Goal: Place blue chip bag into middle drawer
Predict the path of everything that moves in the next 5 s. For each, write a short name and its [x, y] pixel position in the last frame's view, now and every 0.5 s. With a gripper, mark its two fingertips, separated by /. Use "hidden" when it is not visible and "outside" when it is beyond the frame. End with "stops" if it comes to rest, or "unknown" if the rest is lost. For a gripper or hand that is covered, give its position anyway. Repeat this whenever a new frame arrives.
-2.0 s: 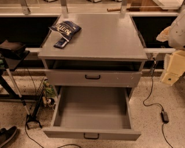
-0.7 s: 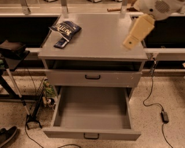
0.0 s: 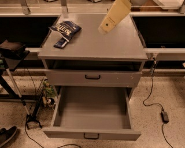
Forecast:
robot gripper: [101, 33]/[103, 29] [96, 33]/[98, 30] [87, 33]/[90, 30] [76, 34]/[80, 30] [64, 35]/[70, 31] [62, 35]/[69, 30] [58, 34]/[67, 30] [55, 32]/[66, 29] [52, 31]/[65, 27] [49, 30]/[65, 27] [46, 29]/[64, 27]

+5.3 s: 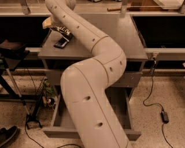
blue chip bag: [66, 29] [65, 30] [64, 30] [64, 29] [69, 27] [73, 22] [75, 19] [78, 18] [81, 20] [85, 27] [92, 35]
robot gripper: [44, 28]/[64, 27] [44, 32]/[64, 29] [49, 34]/[63, 31] [57, 33]/[61, 31] [63, 30]/[66, 29] [68, 25]/[70, 24] [71, 22]/[73, 21] [73, 21]/[76, 20] [77, 22]/[79, 21] [83, 30]/[85, 28] [92, 38]/[94, 36]

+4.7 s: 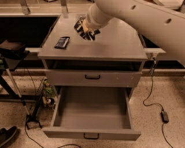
blue chip bag: [86, 29] [96, 38] [100, 49] [103, 61] [95, 70] [83, 73] [77, 74] [84, 78] [89, 82] [95, 89] [100, 97]
robot gripper: [85, 32]/[87, 30] [95, 42]/[97, 39] [102, 53]/[102, 50] [106, 65]/[106, 62] [100, 73]/[100, 71] [86, 74]/[86, 72] [77, 75]/[77, 73] [86, 79]/[86, 77] [93, 83]/[92, 81] [99, 90]/[99, 87] [103, 98]/[103, 96]

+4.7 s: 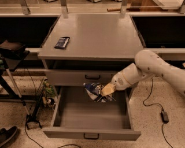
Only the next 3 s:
blue chip bag: [98, 92] [102, 99] [103, 103] [103, 105] [102, 105] [102, 108] [104, 115]
robot gripper: [102, 94]/[102, 91] [104, 100]/[104, 98] [105, 104]/[104, 103] [104, 106]/[104, 106] [103, 105]/[103, 107] [101, 103]/[103, 107] [98, 101]/[104, 110]

